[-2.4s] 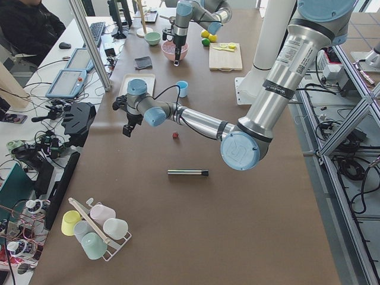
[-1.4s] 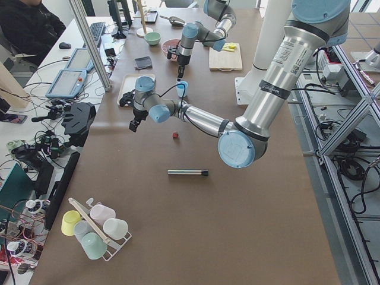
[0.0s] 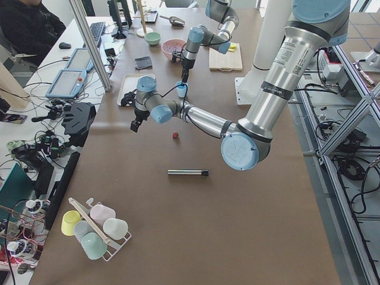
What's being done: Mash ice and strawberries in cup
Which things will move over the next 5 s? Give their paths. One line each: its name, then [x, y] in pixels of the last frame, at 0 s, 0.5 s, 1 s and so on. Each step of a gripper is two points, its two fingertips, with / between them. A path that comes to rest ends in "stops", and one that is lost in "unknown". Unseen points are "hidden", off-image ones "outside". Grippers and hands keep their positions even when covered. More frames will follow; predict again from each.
robot's left gripper: [136, 131]/[145, 121] [142, 130]/[150, 118] [157, 135]/[164, 123] [166, 140]/[172, 129] [174, 140]/[180, 129] [174, 139]/[180, 128] [173, 138]/[179, 127] [173, 139]/[178, 130] [173, 139]/[177, 131] [173, 136]/[175, 132] [172, 134]/[174, 130]
robot's right gripper: [181, 86]/[181, 80] [171, 70]/[171, 64] [160, 34]/[158, 29] [171, 15]/[167, 12] [176, 11]/[173, 8] stops

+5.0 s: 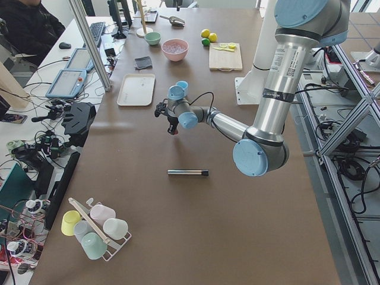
red strawberry: [175, 132] [176, 115] [177, 98] [178, 81] [179, 80] hidden hidden hidden hidden hidden hidden
robot's left gripper: [172, 134]/[174, 130] [167, 117]/[169, 114] [168, 94]/[169, 91] [174, 84]/[176, 80] [177, 83]/[178, 79] [177, 84]/[178, 80] [178, 84]/[179, 80] [177, 86]/[179, 80] [165, 97]/[167, 88] [141, 131]/[144, 120] [138, 156]/[141, 145]
robot's right gripper: [177, 11]/[174, 8] [177, 11]/[173, 8] [177, 12]/[174, 8] [179, 12]/[175, 9] [185, 10]/[180, 6] stops

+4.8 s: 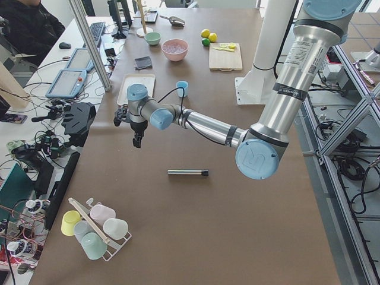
steel muddler with black tip: [188, 173] [188, 173] [188, 173] [188, 173] [188, 173] [188, 173] [188, 173] [185, 170] [178, 164] [171, 158] [155, 132]
robot's left gripper: [139, 147]/[142, 136] [137, 163]/[141, 152] [140, 170]/[143, 158] [152, 171]/[155, 159] [167, 175]/[168, 163] [174, 176]/[175, 164] [177, 176]/[178, 167] [178, 176]/[179, 167] [178, 174]/[178, 169] [166, 163]/[167, 159] [143, 131]/[144, 127]

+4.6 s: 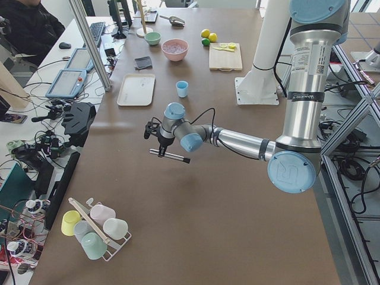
steel muddler with black tip: [170, 156] [151, 124] [145, 101] [146, 84] [159, 74] [175, 69] [175, 71] [176, 73] [176, 75] [174, 72] [173, 71]
robot's left gripper: [160, 157]/[161, 153] [138, 123]/[139, 119] [132, 99]/[132, 96] [136, 78]/[136, 75] [161, 68]/[162, 65] [169, 66]/[170, 63] [169, 69]/[170, 66] [169, 69]/[170, 66] [171, 70]/[171, 68] [167, 62]/[168, 59] [168, 68]/[169, 65]

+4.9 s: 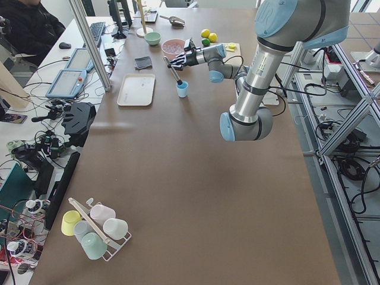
steel muddler with black tip: [173, 71] [174, 74] [171, 69] [153, 67] [156, 104] [164, 150] [162, 159] [160, 166] stops
robot's left gripper: [167, 66]/[168, 64] [169, 71]/[170, 68] [165, 65]/[166, 62] [145, 60]/[146, 57] [135, 101]/[136, 98] [155, 152]/[156, 148] [152, 166]/[154, 163] [149, 163]/[151, 160] [131, 152]/[137, 141] [110, 141]/[115, 124] [121, 172]/[128, 154]
robot's right gripper: [187, 6]/[186, 2] [187, 6]/[185, 2] [186, 6]/[184, 1] [186, 6]/[185, 1] [187, 6]/[185, 1] [186, 5]/[185, 1] [186, 5]/[184, 0] [186, 2]/outside [186, 1]/outside [188, 0]/outside outside

